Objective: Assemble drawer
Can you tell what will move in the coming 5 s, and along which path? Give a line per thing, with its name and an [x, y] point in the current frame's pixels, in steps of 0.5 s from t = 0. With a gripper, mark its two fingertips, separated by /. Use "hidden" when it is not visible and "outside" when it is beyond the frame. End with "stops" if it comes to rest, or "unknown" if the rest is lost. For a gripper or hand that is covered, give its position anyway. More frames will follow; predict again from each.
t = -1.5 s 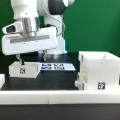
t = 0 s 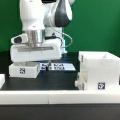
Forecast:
white drawer tray with knob: [24, 70] [26, 70] [28, 70] [30, 70] [40, 68] [42, 70] [45, 73] [50, 73] [54, 72] [57, 72] [61, 72]
gripper: [30, 72]/[45, 71] [34, 72]/[41, 71] [37, 71]/[38, 71] [44, 70]/[45, 70] [53, 68]/[55, 68] [51, 70]/[52, 70] [52, 71]/[52, 71] [51, 71]/[51, 70] [50, 70]/[50, 70] [53, 70]/[53, 70] [53, 70]/[53, 70]

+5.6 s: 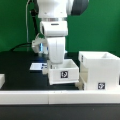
white drawer tray with knob: [62, 72] [64, 72] [68, 73] [71, 73] [74, 72] [76, 72] stops
gripper: [54, 70]/[54, 70] [56, 71]/[56, 70] [60, 71]/[60, 71] [62, 71]/[62, 71] [65, 71]/[64, 71] [66, 71]/[65, 71] [67, 71]/[66, 71] [68, 71]/[67, 71] [68, 71]/[68, 71] [68, 72]/[67, 70] [69, 69]/[66, 64]

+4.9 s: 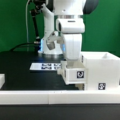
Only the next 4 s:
white drawer tray with knob: [77, 72] [76, 72] [76, 72] [76, 72] [77, 72] [81, 72] [88, 72] [96, 72] [96, 72]
gripper: [70, 71]/[67, 65] [64, 63]/[62, 57] [56, 67]/[53, 61] [51, 72]/[49, 65] [52, 78]/[51, 70] [62, 78]/[60, 70] [66, 78]/[64, 70] [81, 78]/[76, 70] [74, 79]/[71, 71]

